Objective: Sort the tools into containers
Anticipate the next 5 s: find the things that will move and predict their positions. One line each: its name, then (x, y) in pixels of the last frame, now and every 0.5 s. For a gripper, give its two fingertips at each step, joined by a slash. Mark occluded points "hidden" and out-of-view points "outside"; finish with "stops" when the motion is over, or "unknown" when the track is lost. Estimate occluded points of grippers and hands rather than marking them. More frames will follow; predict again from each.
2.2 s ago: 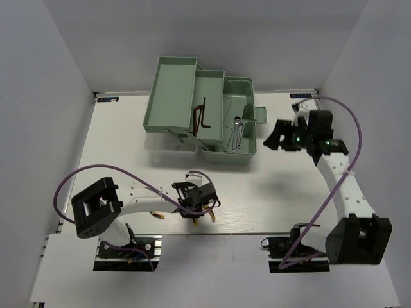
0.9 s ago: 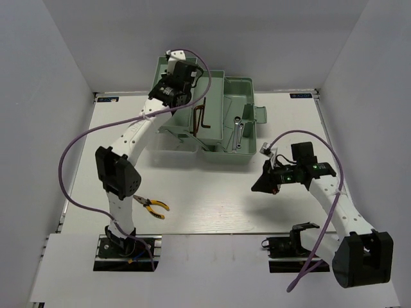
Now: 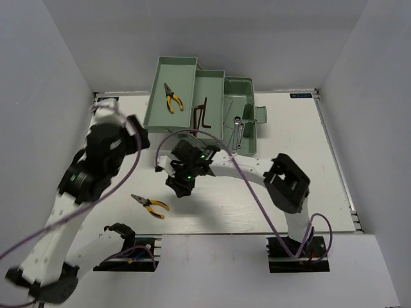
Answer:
yellow-handled pliers: (151, 206) (151, 206) (151, 204) (160, 193) (146, 154) hidden hidden (171, 93) stops
robot's left gripper: (124, 135)/(146, 130) (116, 166)/(136, 162) (116, 174)/(135, 169) (113, 188)/(130, 182) (117, 188)/(133, 182) (138, 191)/(154, 183) (144, 183)/(159, 173) (129, 192)/(143, 180) (125, 194)/(138, 182) (119, 195)/(132, 182) (118, 196)/(131, 183)
robot's right gripper: (178, 196)/(179, 188) (155, 203)/(157, 195) (159, 201)/(160, 200) (169, 190)/(170, 189) (156, 137)/(157, 136) (168, 84)/(169, 83) (173, 92)/(177, 83) (170, 136)/(169, 129) (167, 156)/(165, 148) (158, 163)/(157, 155) (160, 160)/(159, 153)

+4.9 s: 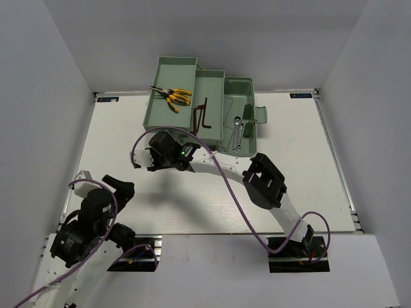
yellow-handled pliers: (172, 99) (172, 100) (173, 100) (174, 102) (177, 104) (188, 103) (193, 104) (195, 103) (197, 103) (204, 100) (211, 102)
yellow-handled pliers: (171, 93) (172, 93) (173, 93) (173, 95) (175, 98) (185, 97) (190, 97) (193, 96) (195, 95) (202, 93) (210, 95)
green toolbox with clear lid: (202, 111) (202, 111) (202, 110) (203, 112) (205, 115) (206, 114) (206, 114) (207, 113) (208, 112) (210, 111) (212, 108)
robot's left gripper: (118, 196)/(131, 183) (118, 196)/(131, 183) (118, 196)/(131, 183) (131, 193)/(141, 181) (152, 191)/(159, 179) (159, 187)/(159, 187) (164, 164)/(165, 161) (165, 155)/(167, 149) (166, 148)/(169, 142) (166, 138)/(169, 132) (166, 119)/(169, 113)
robot's right gripper: (160, 161)/(159, 153) (161, 155)/(160, 146) (163, 154)/(163, 152) (165, 159)/(165, 159) (170, 159)/(170, 159) (172, 155)/(172, 155) (176, 157)/(177, 156) (176, 160)/(177, 149) (192, 127)/(192, 127) (279, 103)/(279, 103) (258, 132)/(258, 132)

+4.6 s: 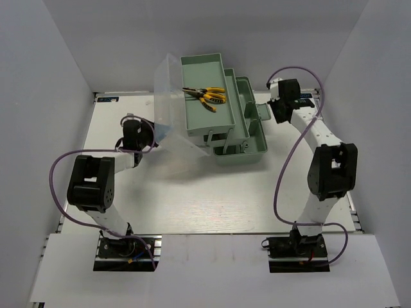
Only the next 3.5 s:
yellow-handled pliers: (206, 99) (212, 103) (222, 113) (223, 115) (223, 115) (228, 114) stops
yellow-handled pliers: (205, 92) (212, 96) (222, 107) (223, 108) (224, 108) (227, 108) stops
green toolbox with clear lid: (211, 110) (213, 108) (219, 111) (223, 116) (223, 116) (228, 116) stops
robot's left gripper: (166, 134)/(169, 127) (167, 112)/(170, 106) (201, 99)/(204, 94) (178, 97)/(184, 92) (189, 138)/(189, 138) (202, 137)/(202, 137) (182, 144)/(196, 142) (159, 141)/(178, 147)
robot's right gripper: (280, 117)/(280, 117) (255, 131)/(255, 131) (248, 134)/(248, 134) (258, 133)/(264, 132) (251, 114)/(251, 114) (253, 110)/(253, 110) (260, 118)/(275, 113) (273, 158)/(293, 154)

